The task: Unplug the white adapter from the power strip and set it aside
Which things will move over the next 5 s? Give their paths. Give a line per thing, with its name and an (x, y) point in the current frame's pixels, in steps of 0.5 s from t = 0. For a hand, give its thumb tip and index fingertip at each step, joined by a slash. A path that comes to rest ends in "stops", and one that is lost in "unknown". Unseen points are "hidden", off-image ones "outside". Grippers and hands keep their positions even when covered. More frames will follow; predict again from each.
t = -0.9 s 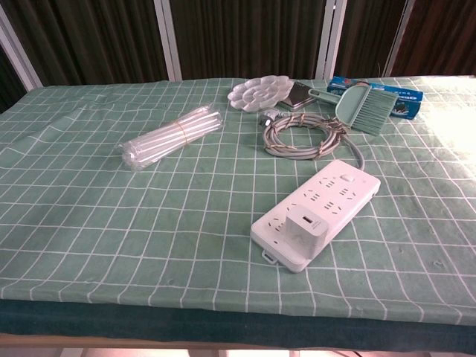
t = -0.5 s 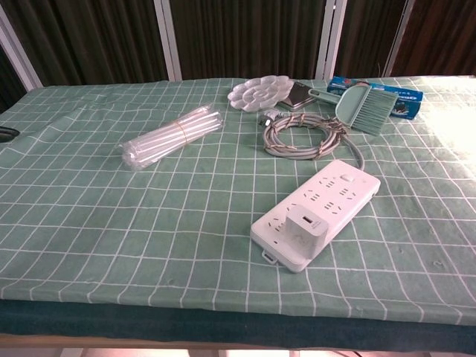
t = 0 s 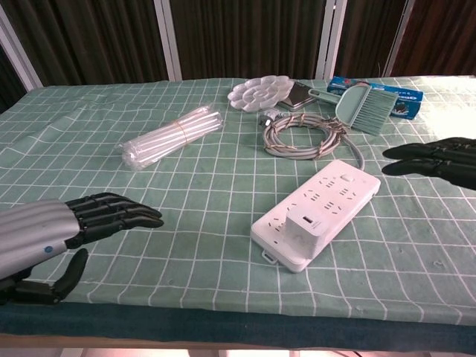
white adapter: (306, 231) (306, 231) (306, 231) (308, 231) (315, 227) stops
white power strip: (316, 215) (316, 215) (316, 215) (317, 214) (323, 210) stops
left robot hand: (84, 250)/(164, 223) (173, 245)/(243, 224) (201, 239)/(265, 225) (225, 238)/(288, 227) (237, 236)/(292, 235) (238, 235)/(294, 227) (238, 238)/(294, 226) (236, 240)/(292, 229) (235, 241)/(290, 229) (234, 242)/(290, 230) (236, 245)/(292, 232)
right robot hand: (475, 274)/(382, 170) (416, 293)/(321, 189) (402, 290)/(307, 190) (393, 285)/(302, 186) (394, 281)/(304, 183) (389, 289)/(297, 190) (378, 296)/(285, 198) (353, 290)/(267, 202) (341, 269)/(265, 191) (347, 260)/(278, 190) (343, 257)/(285, 200)

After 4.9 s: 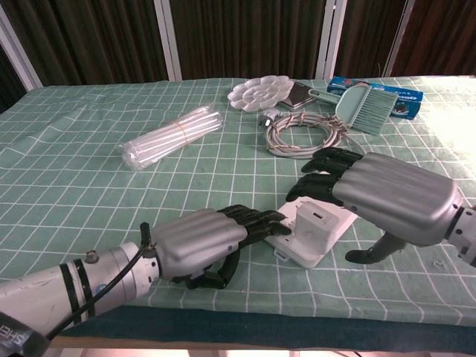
white adapter: (316, 228) (318, 230) (316, 230) (316, 231) (315, 233) (316, 228) (322, 217) (367, 199) (435, 215) (428, 214) (405, 209)
left robot hand: (236, 245)/(292, 232) (237, 247)/(293, 234) (237, 248)/(292, 234) (237, 249)/(293, 235) (237, 253)/(294, 236) (238, 255)/(296, 236) (240, 256)/(298, 239) (229, 245)/(287, 229) (216, 224)/(271, 204) (202, 209)/(253, 178) (107, 176)/(151, 127)
right robot hand: (345, 257)/(286, 199) (335, 260)/(279, 204) (329, 255)/(288, 216) (328, 255)/(291, 223) (327, 258)/(291, 224) (326, 255)/(291, 218) (328, 247)/(294, 205) (371, 231)/(335, 187) (443, 245)/(404, 205) (475, 247)/(421, 198) outside

